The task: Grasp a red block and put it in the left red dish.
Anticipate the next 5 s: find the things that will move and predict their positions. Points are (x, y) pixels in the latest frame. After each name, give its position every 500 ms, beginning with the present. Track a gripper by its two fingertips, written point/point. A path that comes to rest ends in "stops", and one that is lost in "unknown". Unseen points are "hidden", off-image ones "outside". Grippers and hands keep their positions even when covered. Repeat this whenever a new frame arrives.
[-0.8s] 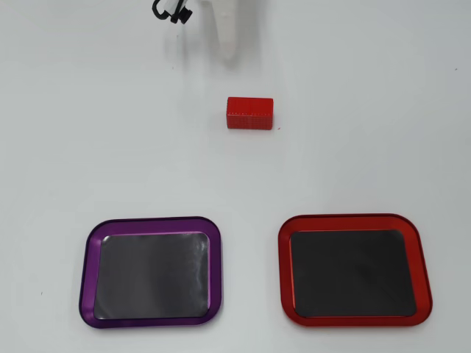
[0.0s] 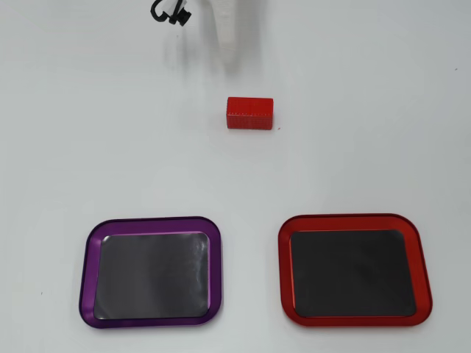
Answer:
red block: (249, 113) (249, 113) (249, 113) (249, 113) (249, 116) (249, 113) (287, 38) (325, 9) (355, 110) (366, 204) (370, 232)
gripper: (224, 48)/(224, 48) (222, 25)/(222, 27) (254, 46)/(264, 82) (254, 81)/(264, 114) (235, 98)/(244, 128) (226, 98)/(228, 104) (242, 65)/(244, 70) (290, 28)/(294, 24) (319, 119)/(324, 118) (335, 209)/(340, 212) (337, 232)/(342, 235)

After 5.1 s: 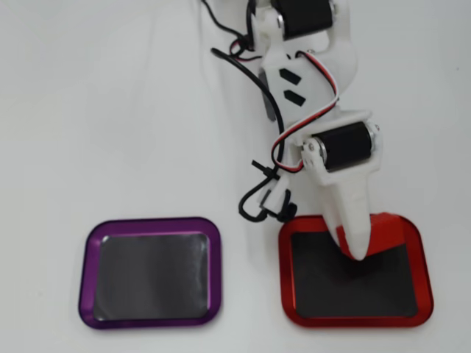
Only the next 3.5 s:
red block: (371, 235) (390, 285) stops
gripper: (337, 232)/(343, 235) (331, 222)/(341, 229) (322, 93)/(348, 105) outside (223, 28)/(229, 29) (225, 41)/(225, 43) stops

